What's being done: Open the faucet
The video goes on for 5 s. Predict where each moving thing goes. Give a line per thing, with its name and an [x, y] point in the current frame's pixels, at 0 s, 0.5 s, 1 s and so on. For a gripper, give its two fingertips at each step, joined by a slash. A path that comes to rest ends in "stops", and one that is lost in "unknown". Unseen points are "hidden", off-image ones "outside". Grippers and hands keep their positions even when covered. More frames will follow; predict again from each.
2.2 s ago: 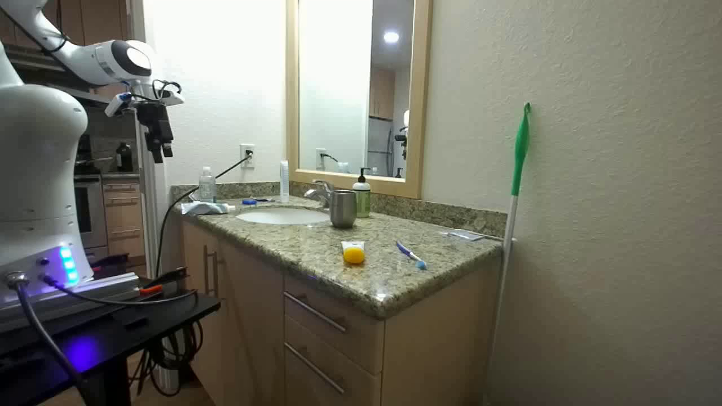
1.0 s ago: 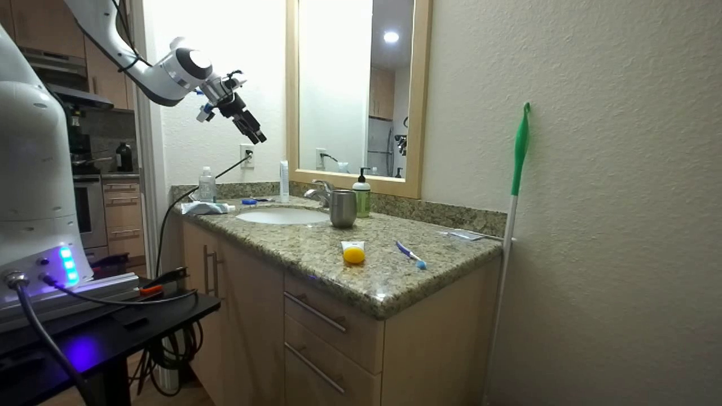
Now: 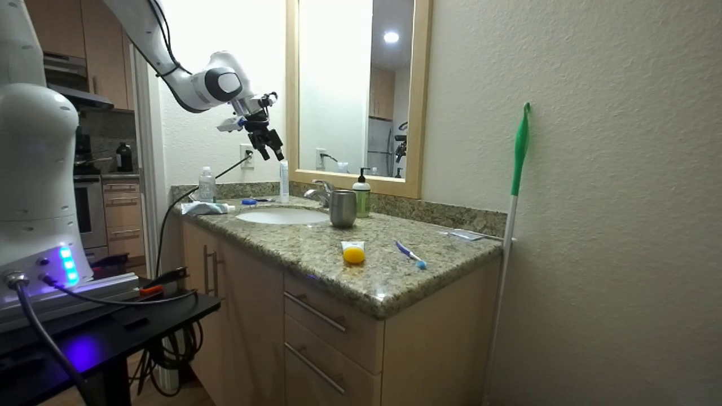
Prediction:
gripper: [281, 159]/[268, 160] [299, 162]/[287, 162] [309, 169]/[296, 169] [312, 174]/[297, 175] [316, 174]/[301, 175] [316, 174]/[295, 178] [309, 174]/[287, 178] [307, 175]/[284, 182] [309, 175]/[287, 181] [299, 178]/[278, 184] [306, 176]/[287, 179]

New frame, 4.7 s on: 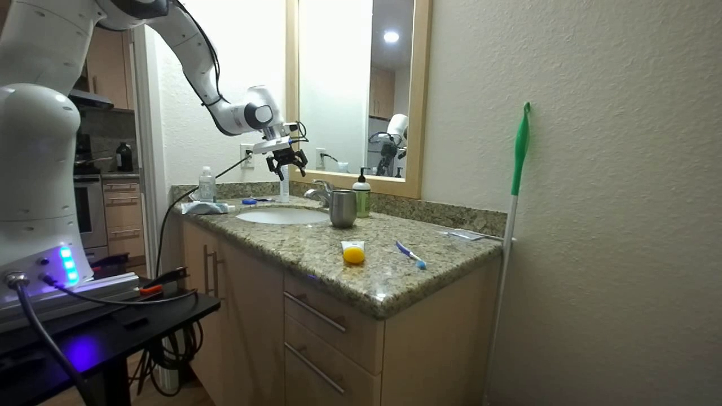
gripper: [303, 176]/[283, 181] [306, 176]/[287, 178] [313, 177]/[296, 175] [317, 180]/[301, 177] [324, 180]/[308, 177] [315, 184]/[306, 182] [311, 185]/[311, 185] [312, 159]/[312, 159] [310, 164]/[302, 162] [314, 175]/[300, 171] [319, 180]/[303, 176]

